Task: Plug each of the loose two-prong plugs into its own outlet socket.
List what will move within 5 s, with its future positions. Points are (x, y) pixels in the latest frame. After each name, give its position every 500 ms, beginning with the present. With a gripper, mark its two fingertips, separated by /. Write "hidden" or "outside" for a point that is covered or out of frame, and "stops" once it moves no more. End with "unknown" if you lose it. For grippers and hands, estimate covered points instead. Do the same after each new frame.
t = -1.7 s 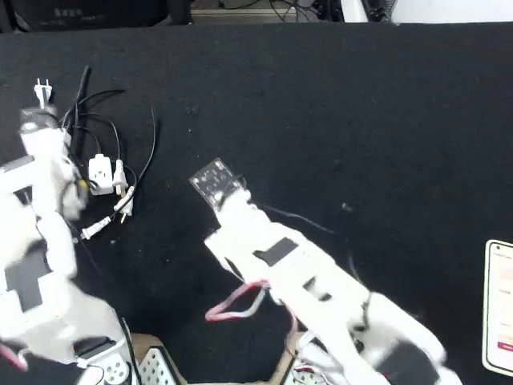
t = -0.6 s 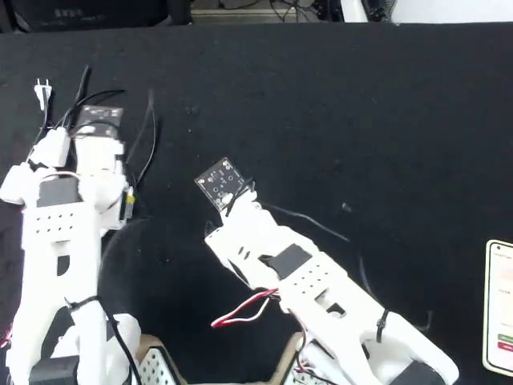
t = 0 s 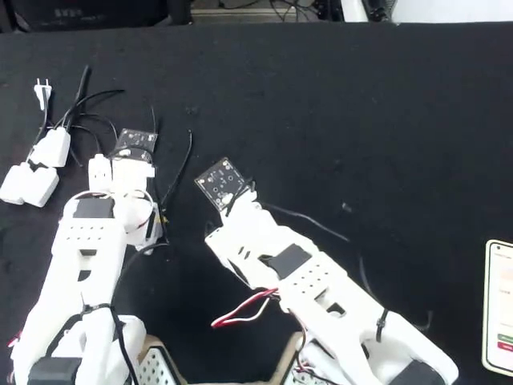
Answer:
white outlet socket with black cord: (146, 233) (148, 233) (155, 233) (169, 235) (176, 237) (187, 239) (202, 242) (202, 242) hidden hidden hidden
left gripper: (139, 213)/(163, 219) (127, 209)/(149, 212) (127, 209)/(148, 211) (140, 211)/(161, 216) (140, 214)/(162, 218) (149, 222)/(169, 228) (162, 225)/(183, 233) (135, 214)/(155, 216) (103, 208)/(121, 201) (97, 207)/(115, 199) (91, 206)/(108, 197)
right gripper: (220, 229)/(231, 220) (220, 229)/(231, 220) (220, 229)/(231, 220) (220, 229)/(231, 220) (220, 229)/(231, 220) (220, 229)/(231, 220) (220, 229)/(232, 219) (210, 234)/(228, 222) (190, 244)/(216, 229) (189, 244)/(215, 233) (188, 245)/(214, 237)

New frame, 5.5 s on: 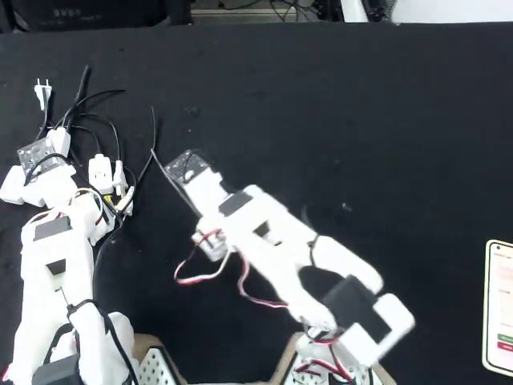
white outlet socket with black cord: (212, 241) hidden hidden (240, 242) (239, 240) (241, 234) (243, 229) stops
left gripper: (91, 206)/(108, 197) (91, 206)/(108, 197) (91, 206)/(108, 197) (91, 206)/(108, 197) (91, 206)/(108, 197) (91, 206)/(108, 197) (91, 206)/(108, 197) (91, 206)/(108, 197) (96, 205)/(115, 198) (102, 205)/(121, 199) (100, 197)/(120, 193)
right gripper: (200, 247)/(222, 233) (244, 268)/(246, 242) (241, 261)/(246, 235) (244, 256)/(250, 230) (247, 255)/(255, 229) (251, 250)/(258, 225) (256, 245)/(261, 221) (254, 237)/(267, 218) (253, 232)/(268, 219) stops

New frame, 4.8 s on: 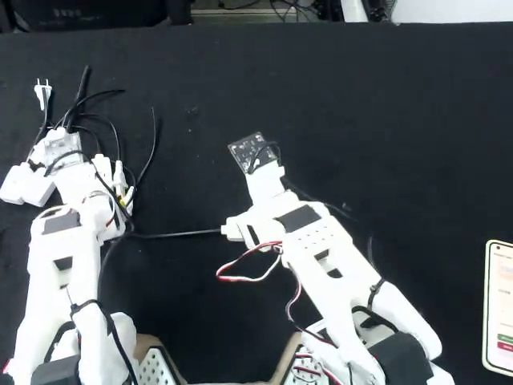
white outlet socket with black cord: (100, 174) hidden hidden (100, 174) (100, 174) hidden (85, 169) hidden hidden (85, 169) hidden
white two-prong plug with black cord: (119, 176) (119, 176) (119, 177) (119, 178) (119, 178) hidden hidden hidden (145, 213) hidden (198, 247)
white two-prong plug with black cord: (97, 235) (97, 235) (97, 235) (97, 235) (97, 235) hidden (78, 257) hidden hidden (78, 257) hidden
left gripper: (104, 205)/(123, 201) (93, 184)/(115, 181) (92, 190)/(120, 170) (98, 163)/(124, 150) (105, 168)/(131, 153) (96, 167)/(114, 152) (93, 154)/(104, 143) (126, 163)/(138, 157) (183, 193)/(195, 194) (230, 229)/(242, 235) (162, 203)/(184, 203)
right gripper: (253, 230)/(269, 223) (253, 230)/(269, 223) (253, 230)/(269, 223) (253, 230)/(269, 223) (253, 230)/(269, 223) (253, 230)/(269, 223) (259, 227)/(275, 220) (277, 217)/(293, 212) (299, 208)/(316, 205) (325, 202)/(343, 202) (291, 216)/(309, 211)

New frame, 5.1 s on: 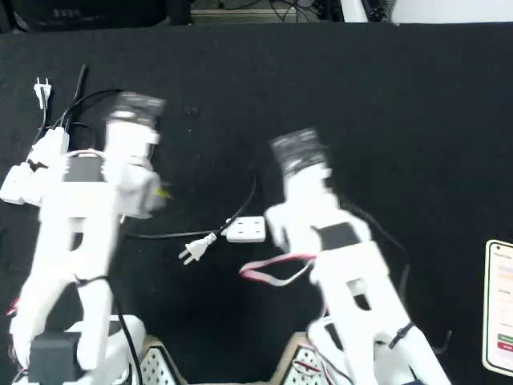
white outlet socket with black cord: (244, 228) hidden (244, 228) (244, 228) (244, 228) (244, 228) (244, 228) hidden hidden (249, 259) hidden
left gripper: (143, 194)/(167, 193) (99, 218)/(123, 210) (80, 224)/(103, 211) (72, 240)/(96, 229) (78, 246)/(94, 242) (42, 237)/(57, 233) (55, 246)/(79, 240) (67, 255)/(87, 243) (70, 257)/(88, 243) (81, 249)/(100, 236) (110, 228)/(131, 219)
right gripper: (281, 220)/(299, 213) (234, 265)/(243, 246) (216, 271)/(222, 248) (210, 267)/(216, 242) (209, 266)/(215, 241) (209, 266)/(215, 241) (210, 267)/(212, 242) (205, 260)/(204, 243) (216, 240)/(218, 226) (232, 238)/(236, 224) (248, 266)/(252, 252)

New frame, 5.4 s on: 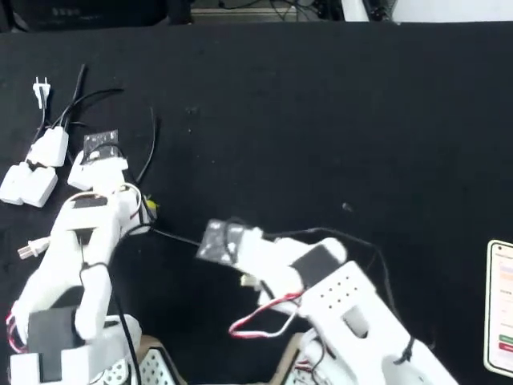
white outlet socket with black cord: hidden hidden hidden hidden (251, 241) (251, 241) (247, 242) (236, 243) (238, 241) stops
white two-prong plug with black cord: (259, 282) (256, 278) (254, 275) (251, 269) hidden hidden (290, 240) hidden hidden hidden hidden
left gripper: (133, 212)/(155, 205) (106, 209)/(127, 198) (84, 197)/(105, 185) (145, 206)/(168, 201) (134, 217)/(157, 211) (119, 228)/(148, 208) (110, 236)/(142, 207) (110, 239)/(141, 210) (112, 232)/(140, 209) (115, 224)/(139, 208) (116, 220)/(139, 208)
right gripper: (261, 288)/(265, 274) (257, 285)/(262, 271) (256, 282)/(261, 268) (253, 277)/(258, 263) (270, 258)/(276, 245) (282, 251)/(288, 238) (282, 248)/(288, 236) (262, 253)/(270, 241) (264, 253)/(272, 241) (266, 253)/(273, 241) (271, 251)/(279, 239)

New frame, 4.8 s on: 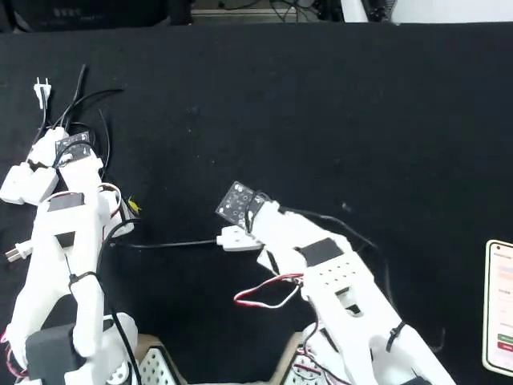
white two-prong plug with black cord: hidden hidden hidden (299, 234) (298, 237) (296, 241) (289, 243) (281, 245) hidden hidden hidden
left gripper: (116, 220)/(139, 208) (116, 220)/(139, 208) (116, 220)/(139, 208) (116, 220)/(139, 208) (116, 220)/(139, 208) (116, 220)/(139, 208) (116, 219)/(138, 207) (116, 214)/(140, 205) (121, 206)/(149, 201) (128, 204)/(154, 200) (125, 205)/(133, 201)
right gripper: (267, 253)/(274, 241) (278, 248)/(286, 236) (289, 243)/(298, 231) (296, 240)/(305, 229) (296, 243)/(304, 232) (293, 248)/(302, 237) (287, 249)/(295, 238) (256, 252)/(264, 240) (213, 254)/(221, 242) (195, 259)/(203, 247) (196, 260)/(204, 248)

